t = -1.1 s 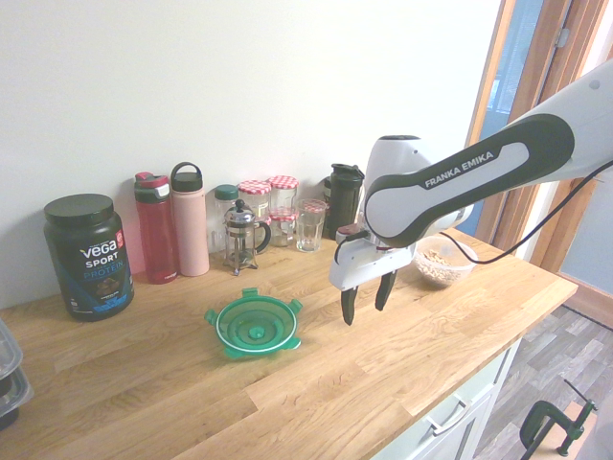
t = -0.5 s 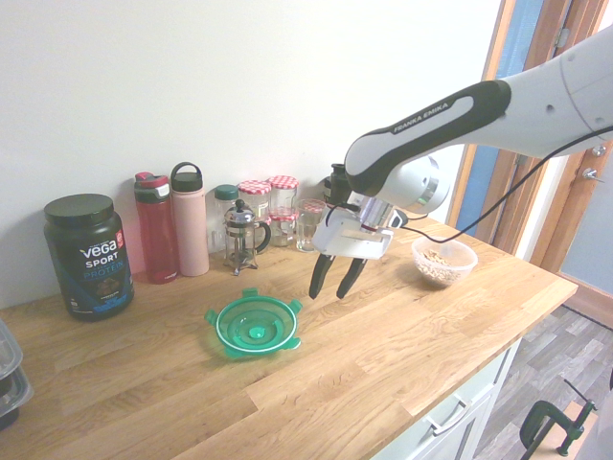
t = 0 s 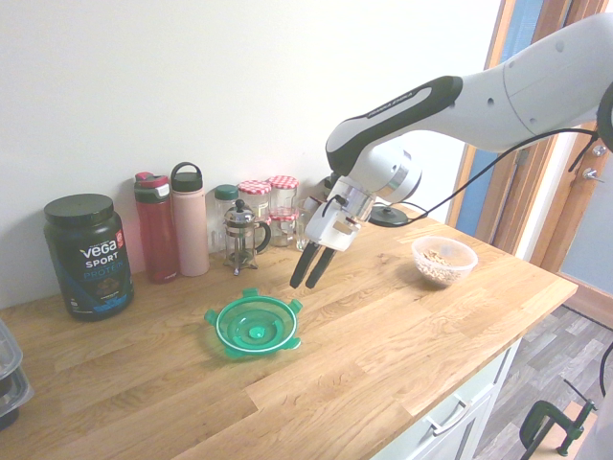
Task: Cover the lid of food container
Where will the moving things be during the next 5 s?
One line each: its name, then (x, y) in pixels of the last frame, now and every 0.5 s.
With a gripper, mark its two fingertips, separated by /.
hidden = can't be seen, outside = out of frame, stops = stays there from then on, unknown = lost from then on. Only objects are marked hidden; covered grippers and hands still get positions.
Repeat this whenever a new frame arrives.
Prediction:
green plastic container lid: (255, 324) (255, 324) (255, 324) (255, 324) (254, 324) (252, 327) (251, 328) (259, 296) (293, 245) (357, 219) (422, 193)
robot gripper: (293, 287)/(309, 287) (273, 296)/(288, 292) (263, 310)/(279, 303) (259, 313)/(276, 306) (260, 314)/(274, 307) (265, 315)/(273, 310) (268, 314)/(273, 310) (278, 280)/(283, 277) (310, 228)/(314, 226) (361, 202)/(364, 202) (412, 175)/(413, 178)

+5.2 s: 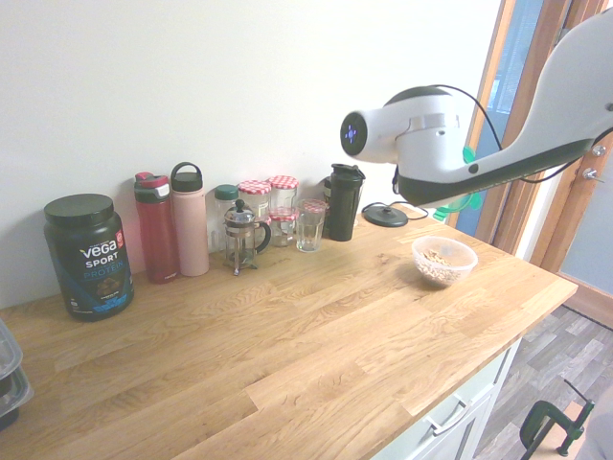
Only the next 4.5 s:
green plastic container lid: (447, 182) (456, 195) (464, 207) (468, 217) (465, 220) (458, 219) (451, 225) (443, 233) (436, 245) (434, 252)
robot gripper: (433, 165)/(433, 169) (447, 175)/(447, 179) (461, 186)/(462, 189) (469, 194)/(470, 197) (466, 198)/(467, 201) (460, 198)/(461, 201) (448, 203)/(446, 210) (435, 212)/(432, 224) (424, 222)/(415, 243) (418, 223)/(401, 250)

